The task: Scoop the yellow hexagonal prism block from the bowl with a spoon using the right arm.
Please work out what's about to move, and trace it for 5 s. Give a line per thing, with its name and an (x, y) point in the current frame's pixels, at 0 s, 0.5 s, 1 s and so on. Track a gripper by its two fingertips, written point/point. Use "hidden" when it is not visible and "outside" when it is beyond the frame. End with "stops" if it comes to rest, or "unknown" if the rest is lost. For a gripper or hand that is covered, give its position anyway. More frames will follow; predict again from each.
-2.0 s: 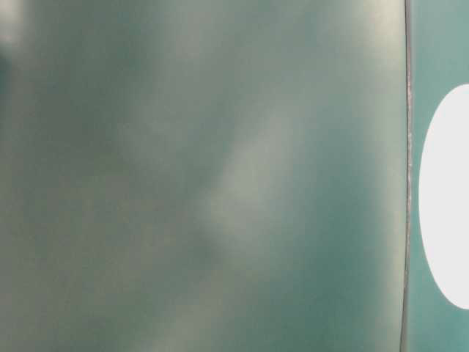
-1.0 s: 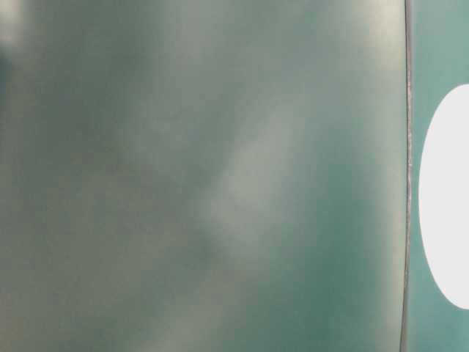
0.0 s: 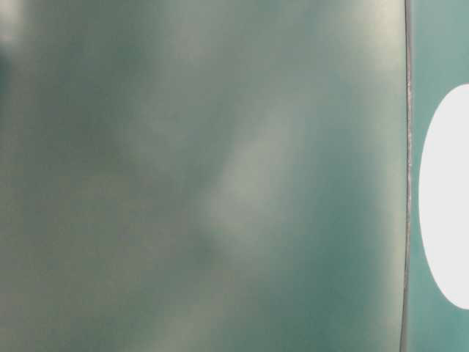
red plastic spoon: hidden hidden hidden hidden hidden hidden (468, 35) (435, 57) (382, 91) (377, 106) (398, 110)
robot's right gripper: outside outside outside outside outside outside outside (394, 31)/(389, 46) (325, 69)/(338, 69) (343, 74)/(356, 67) (354, 96)/(359, 85)

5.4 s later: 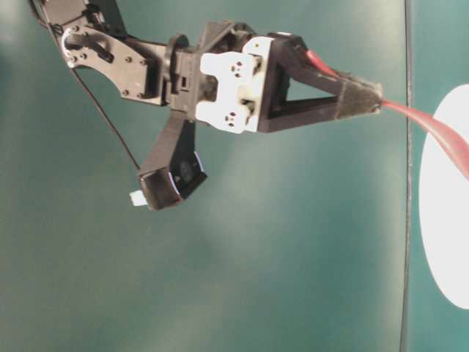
red plastic spoon: (413, 114) (433, 96) (449, 94) (457, 120) (450, 156) (443, 180) (443, 173) (442, 166) (431, 161) (375, 159) (290, 149)
yellow hexagonal prism block: hidden hidden hidden hidden hidden hidden hidden hidden (451, 233) (377, 226) (290, 214)
robot's right gripper: (373, 99)/(376, 87) (397, 84)/(396, 73) (422, 89)/(417, 78) (429, 124)/(424, 110) (419, 166)/(416, 148) (412, 189)/(410, 169) (404, 202)/(404, 181) (421, 173)/(418, 155) (396, 153)/(397, 138) (345, 144)/(352, 133) (251, 127)/(267, 122)

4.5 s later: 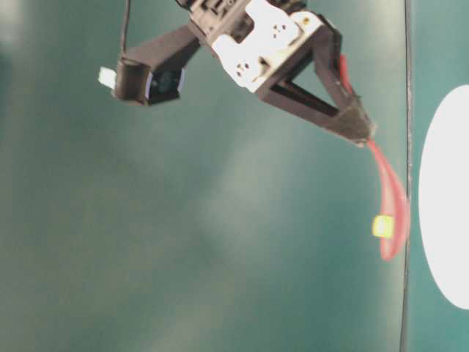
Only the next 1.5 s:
red plastic spoon: (380, 159) (296, 150) (267, 145) (263, 143)
yellow hexagonal prism block: (383, 227) (296, 215) (267, 209) (263, 207)
robot's right gripper: (348, 143)/(355, 132) (258, 129)/(273, 123) (231, 122)/(250, 117) (231, 121)/(251, 116)

